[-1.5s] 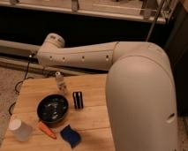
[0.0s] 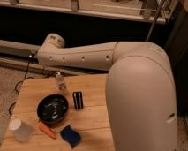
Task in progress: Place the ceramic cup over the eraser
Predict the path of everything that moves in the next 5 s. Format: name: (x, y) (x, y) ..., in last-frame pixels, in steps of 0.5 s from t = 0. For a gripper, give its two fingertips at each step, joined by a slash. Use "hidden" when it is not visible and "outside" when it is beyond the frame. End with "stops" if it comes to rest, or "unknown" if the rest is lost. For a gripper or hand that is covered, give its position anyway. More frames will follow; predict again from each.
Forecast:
robot's right gripper: (40, 65)/(49, 61) (40, 65)/(49, 61) (40, 65)/(49, 61) (40, 65)/(49, 61) (36, 70)/(45, 66) (19, 90)/(27, 82) (19, 95)/(27, 88) (19, 95)/(27, 88) (7, 109)/(15, 99) outside outside/(10, 115)

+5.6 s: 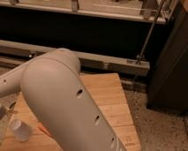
white ceramic cup: (21, 130) (21, 130) (20, 124) (20, 118) (27, 112) (44, 103) (59, 95) (67, 88) (73, 88) (75, 91) (75, 93)
robot's right gripper: outside/(12, 114) (2, 141)/(20, 117) (8, 135)/(16, 126) (13, 120)/(14, 118) (16, 105)/(17, 103) (36, 88)/(37, 87) (56, 90)/(58, 89) (65, 79)/(66, 78) (69, 81)/(70, 80) (72, 84)/(73, 83) (72, 86)/(73, 85)

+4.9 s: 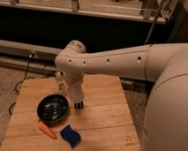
white ceramic cup: (77, 93) (69, 94) (73, 95) (71, 93) (66, 99) (70, 105) (72, 106) (70, 106) (72, 105) stops
black and white striped eraser: (78, 100) (75, 101) hidden (72, 103) (70, 104) (70, 106) hidden hidden hidden hidden hidden
robot's right gripper: (73, 85)/(74, 85) (67, 86)/(69, 85) (70, 89)/(71, 88) (69, 86)/(70, 85) (61, 91)/(62, 90) (67, 99)/(69, 98) (70, 98)/(72, 97) (66, 99)/(67, 99) (68, 98)/(69, 97) (65, 99)/(71, 96) (65, 99)/(71, 96)

